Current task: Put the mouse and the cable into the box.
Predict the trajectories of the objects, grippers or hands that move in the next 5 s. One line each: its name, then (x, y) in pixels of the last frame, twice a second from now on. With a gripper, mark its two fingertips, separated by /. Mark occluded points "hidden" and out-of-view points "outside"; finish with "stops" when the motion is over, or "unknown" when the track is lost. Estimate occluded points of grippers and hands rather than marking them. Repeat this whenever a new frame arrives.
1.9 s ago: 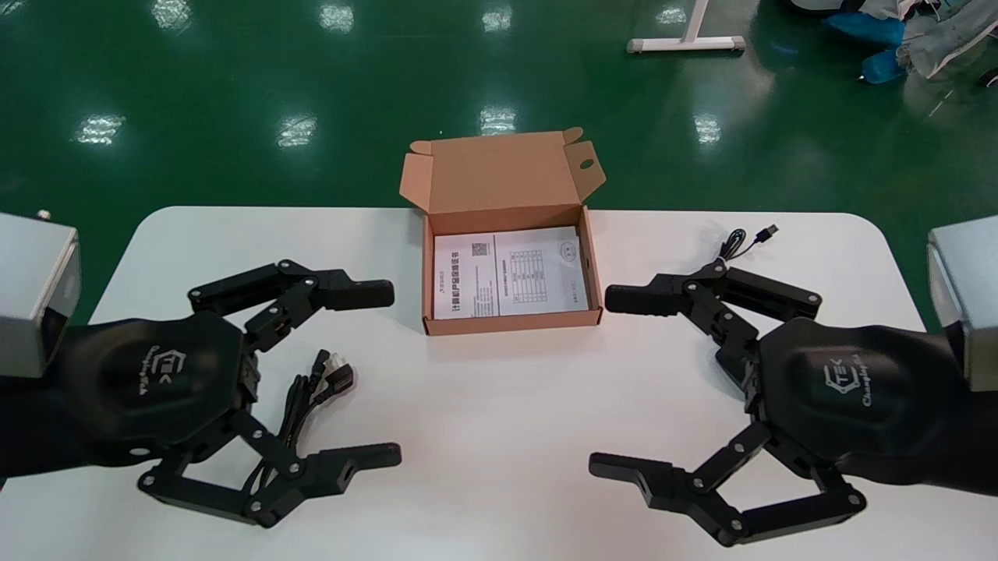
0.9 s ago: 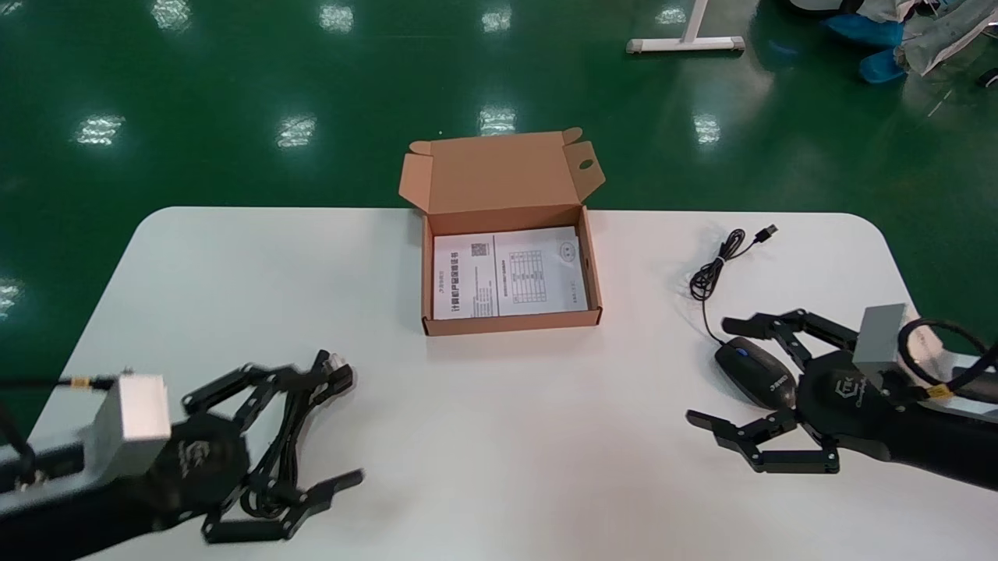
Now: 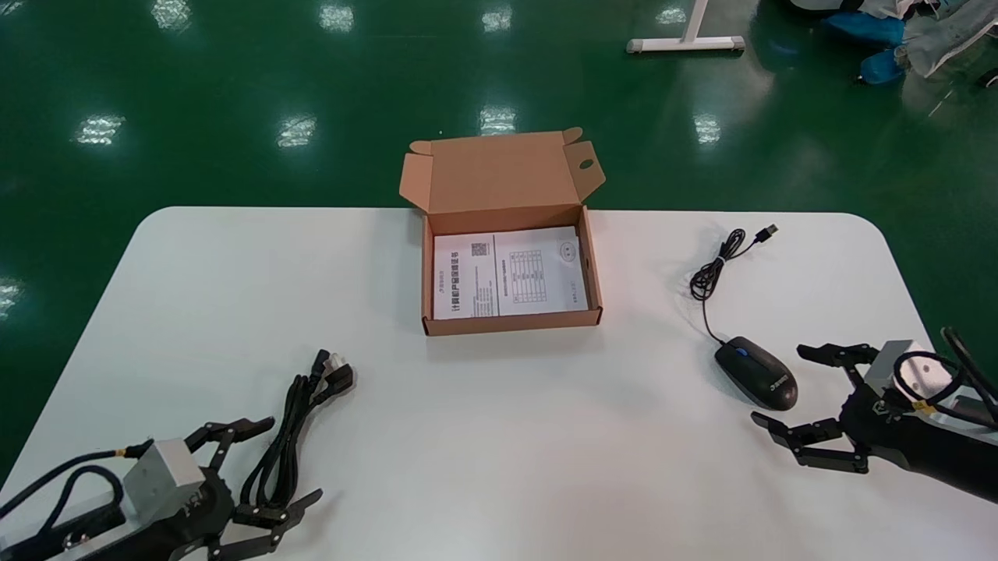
black wired mouse: (756, 372) (756, 372) (756, 372) (756, 371) (756, 371) (756, 371) (756, 371) (756, 371) (757, 369) (758, 360) (767, 254)
black bundled power cable: (295, 432) (295, 432) (295, 432) (306, 436) (313, 438) (313, 438) (313, 438) (313, 438) (314, 436) (315, 427) (327, 393)
robot's left gripper: (313, 482)/(278, 423) (296, 488)/(257, 434) (288, 496)/(248, 443) (274, 501)/(234, 450) (272, 505)/(231, 456) (283, 496)/(242, 447) (289, 490)/(248, 442) (292, 498)/(252, 450) (292, 493)/(258, 451) (289, 479)/(271, 457) (295, 448)/(288, 439)
robot's right gripper: (758, 405)/(795, 354) (755, 405)/(792, 357) (751, 394)/(789, 347) (753, 390)/(790, 345) (746, 386)/(785, 344) (744, 387)/(783, 345) (744, 387)/(782, 345) (744, 387)/(782, 345) (744, 382)/(776, 347) (745, 367)/(767, 343) (748, 287)/(772, 264)

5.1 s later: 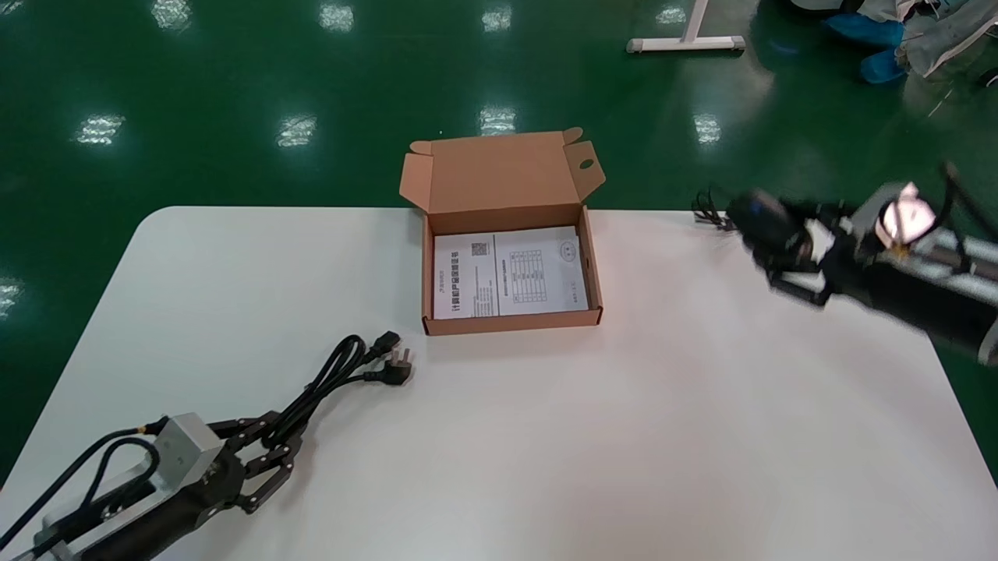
black wired mouse: (769, 228) (713, 79) (643, 114) (590, 206) (563, 257) (539, 268) (521, 280) (521, 288) (525, 295) (532, 295) (533, 295)
black bundled power cable: (331, 385) (337, 357) (322, 333) (304, 269) (317, 204) (323, 199) (332, 197) (408, 214) (501, 237) (514, 235) (514, 240)
robot's left gripper: (300, 436)/(294, 429) (315, 401)/(309, 394) (293, 377)/(286, 371) (283, 297)/(276, 290) (281, 253)/(273, 246) (282, 248)/(275, 240) (293, 241)/(285, 233) (355, 232)/(348, 224) (470, 252)/(465, 245) (493, 258)/(488, 250) (492, 261)/(487, 254)
robot's right gripper: (749, 258)/(774, 235) (710, 111)/(738, 77) (627, 144)/(648, 105) (580, 217)/(596, 181) (557, 259)/(570, 225) (542, 272)/(554, 242) (540, 274)/(553, 242) (566, 265)/(586, 219) (606, 248)/(634, 193) stops

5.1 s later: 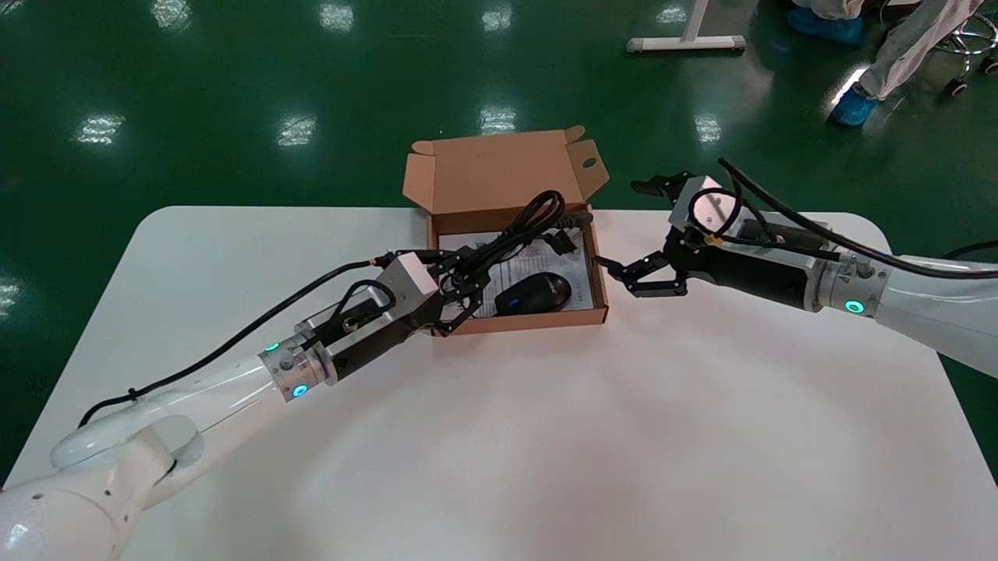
black bundled power cable: (515, 242) (503, 265) stops
robot's left gripper: (492, 263)/(488, 255) (492, 266)/(487, 257) (482, 225)/(466, 202) (446, 174)/(407, 130) (412, 170)/(363, 106) (396, 212)/(353, 128) (391, 341)/(371, 231) (384, 470)/(384, 334) (384, 462)/(383, 328) stops
robot's right gripper: (606, 249)/(635, 192) (606, 249)/(635, 192) (603, 187)/(644, 136) (607, 121)/(660, 86) (641, 103)/(695, 60) (650, 136)/(699, 76) (630, 268)/(660, 177) (614, 458)/(621, 325) (614, 446)/(623, 316) (615, 434)/(624, 307) (615, 431)/(625, 305)

